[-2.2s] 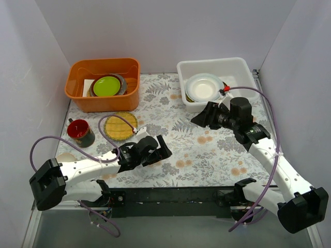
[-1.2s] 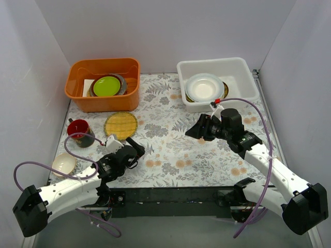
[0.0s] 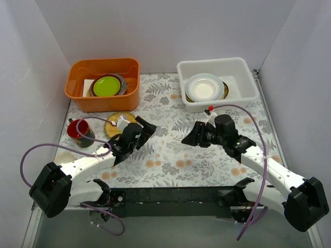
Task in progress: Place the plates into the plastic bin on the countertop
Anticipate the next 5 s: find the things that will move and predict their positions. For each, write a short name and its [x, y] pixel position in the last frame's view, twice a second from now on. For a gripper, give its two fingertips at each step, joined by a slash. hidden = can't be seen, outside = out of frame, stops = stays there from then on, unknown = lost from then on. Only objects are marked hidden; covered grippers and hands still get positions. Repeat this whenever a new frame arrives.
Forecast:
yellow woven plate: [121, 126] [121, 126] [121, 126] [121, 126] [121, 126] [121, 126] [121, 126] [121, 126] [126, 129] [134, 128] [152, 117]
robot's left gripper: [145, 138]/[155, 126] [152, 118]/[169, 113] [143, 109]/[162, 104] [134, 108]/[154, 103] [130, 110]/[150, 104] [128, 113]/[148, 107] [129, 114]/[149, 108] [128, 118]/[148, 111] [127, 124]/[146, 117] [130, 126]/[148, 119] [133, 126]/[151, 119]
robot's right gripper: [182, 141]/[189, 142] [172, 148]/[179, 148] [156, 152]/[164, 152] [142, 145]/[149, 147] [132, 138]/[139, 141] [133, 134]/[138, 137] [132, 129]/[135, 132] [133, 129]/[133, 129] [139, 133]/[139, 133] [147, 130]/[147, 130] [164, 118]/[164, 118]

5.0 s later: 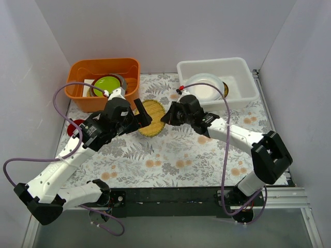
yellow woven plate: [151, 118] [175, 105] [194, 95] [203, 89] [208, 85] [211, 80] [206, 85] [205, 86] stops
robot's left gripper: [132, 125]/[151, 118] [138, 129]/[157, 122] [142, 133]/[161, 128] [137, 136]/[156, 134] [136, 136]/[154, 137] [131, 137]/[146, 133] [134, 140]/[148, 134] stops
robot's right gripper: [163, 119]/[163, 119] [187, 107]/[187, 107] [207, 96]/[207, 96] [215, 92]/[215, 92] [219, 89]/[219, 89] [221, 84]/[221, 84] [217, 88]/[217, 88] [215, 90]/[215, 90] [214, 91]/[215, 93] [214, 87]/[221, 93] [219, 88]/[230, 96]

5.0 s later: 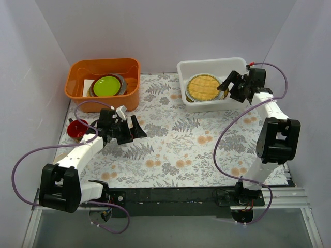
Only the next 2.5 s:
robot's left gripper: [133, 140]/[146, 135] [132, 141]/[146, 136] [131, 137]/[145, 132] [127, 140]/[142, 135] [124, 137]/[139, 132] [124, 137]/[139, 130]
robot's right gripper: [219, 88]/[230, 96] [222, 87]/[235, 93] [221, 108]/[235, 113] [218, 136]/[233, 141] [216, 146]/[229, 152] [215, 147]/[229, 153]

